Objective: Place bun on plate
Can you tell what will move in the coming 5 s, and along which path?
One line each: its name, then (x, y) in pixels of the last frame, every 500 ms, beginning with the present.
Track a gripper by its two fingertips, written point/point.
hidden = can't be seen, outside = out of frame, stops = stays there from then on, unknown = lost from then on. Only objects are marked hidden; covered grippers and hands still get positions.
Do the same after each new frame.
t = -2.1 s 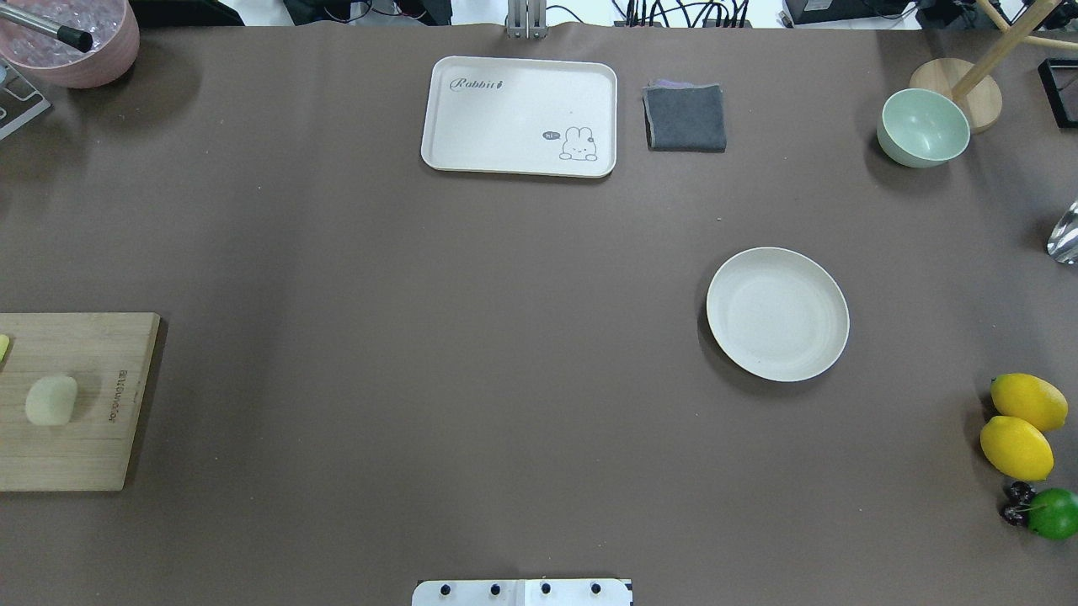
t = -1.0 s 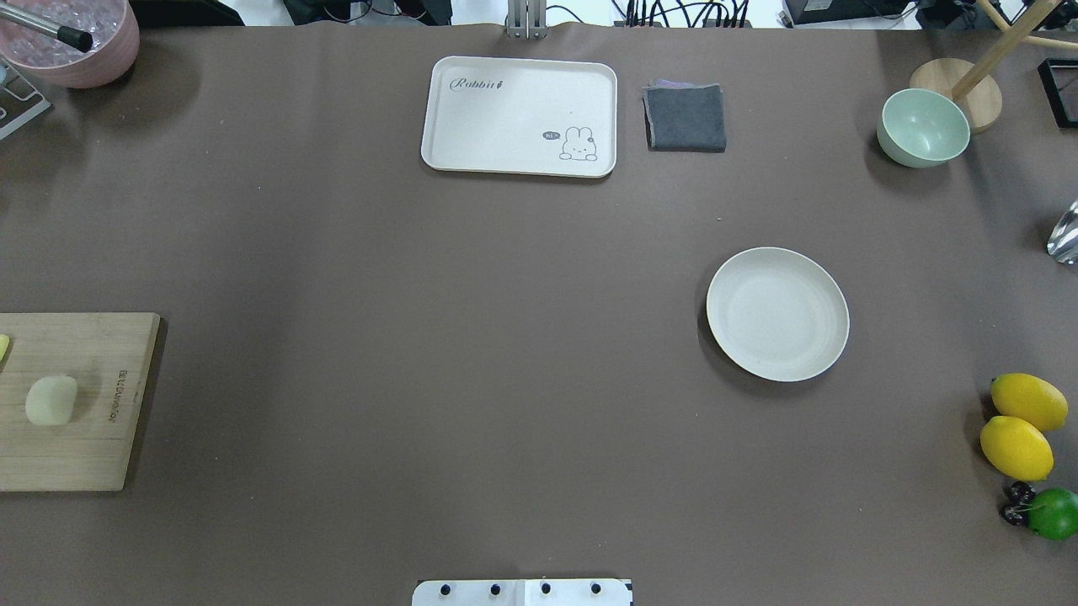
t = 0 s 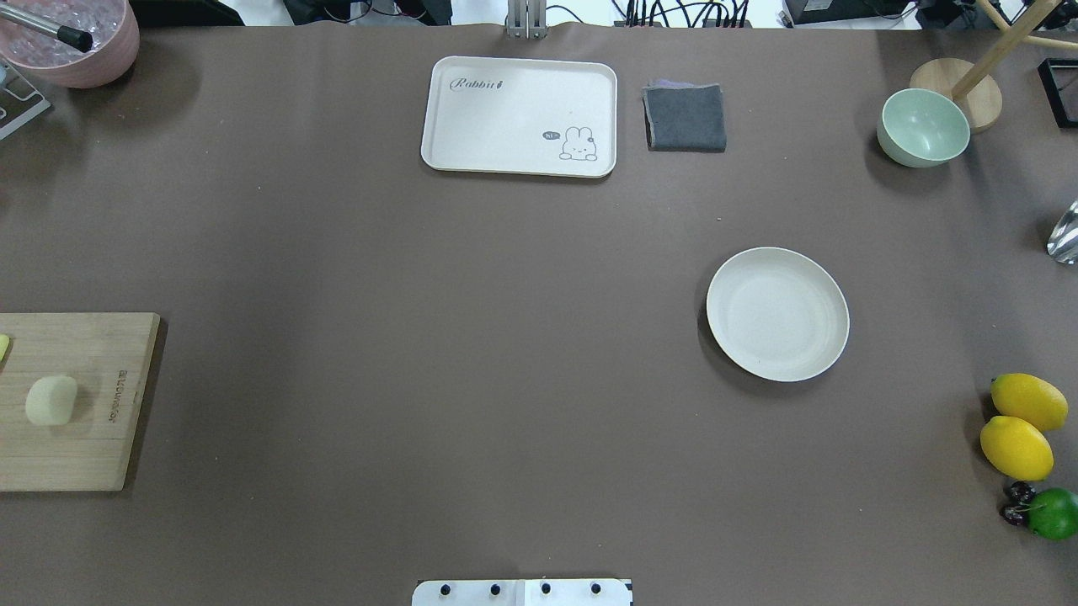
round white plate: (776, 315) (776, 315) (776, 315) (776, 315) (753, 311) (729, 308) (689, 310) (634, 318) (583, 330) (531, 341) (500, 348)
robot's right gripper: outside outside (996, 287)/(1057, 283) (856, 316)/(904, 317) (823, 326)/(854, 329) (805, 328)/(827, 332) (744, 325)/(746, 326) (697, 322)/(699, 323) (604, 341)/(606, 342) (568, 357)/(572, 359) (567, 304)/(610, 316)

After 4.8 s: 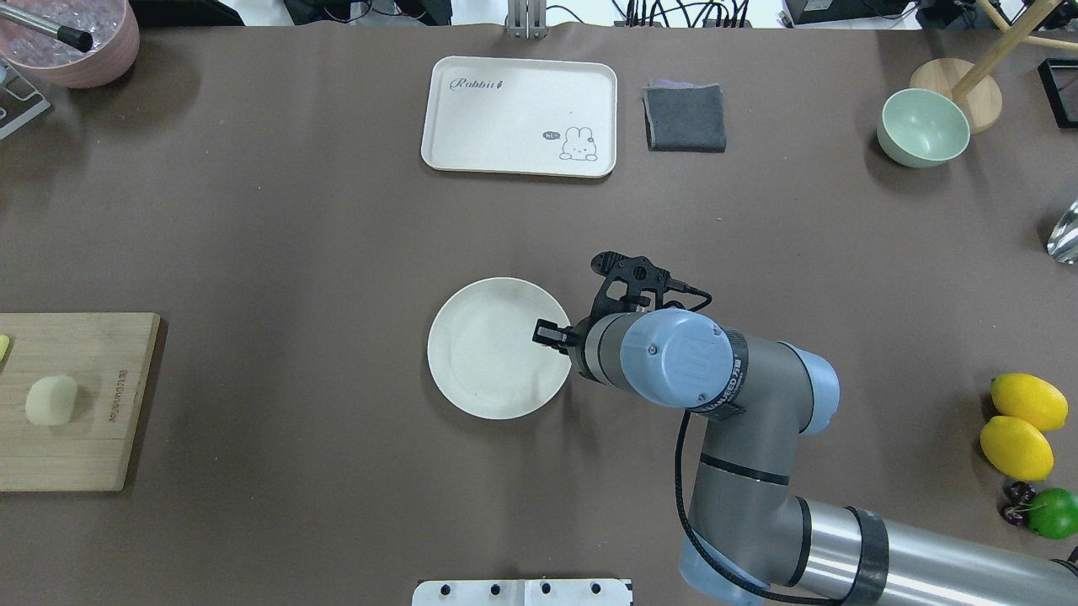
pale steamed bun: (51, 399) (51, 399) (51, 399) (51, 399) (53, 400) (67, 397) (164, 352) (312, 307) (448, 312) (480, 324) (507, 335)
robot's left gripper: outside outside outside/(32, 361) (26, 388)/(79, 398) (50, 390)/(83, 397) (72, 387)/(90, 391) (158, 352)/(174, 354) (321, 295)/(339, 294) (447, 302)/(467, 299) (484, 313)/(505, 311) (480, 339)/(534, 332)
robot's right gripper: (558, 338)/(582, 345) (621, 243)/(687, 261) (754, 196)/(823, 208) (780, 194)/(850, 205) (780, 195)/(850, 205) (780, 195)/(850, 205) (781, 196)/(851, 206) (843, 212)/(913, 218) (1041, 233)/outside outside outside

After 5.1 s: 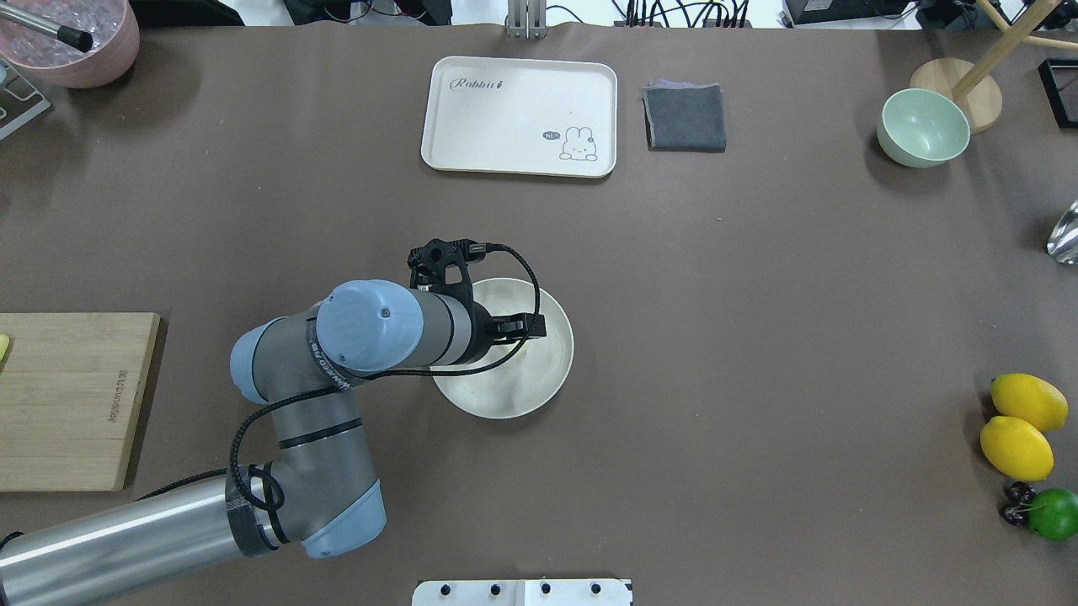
robot's left gripper: (479, 336)/(536, 329) (409, 289)/(474, 279) (128, 219)/(204, 239) outside outside outside outside outside outside stops

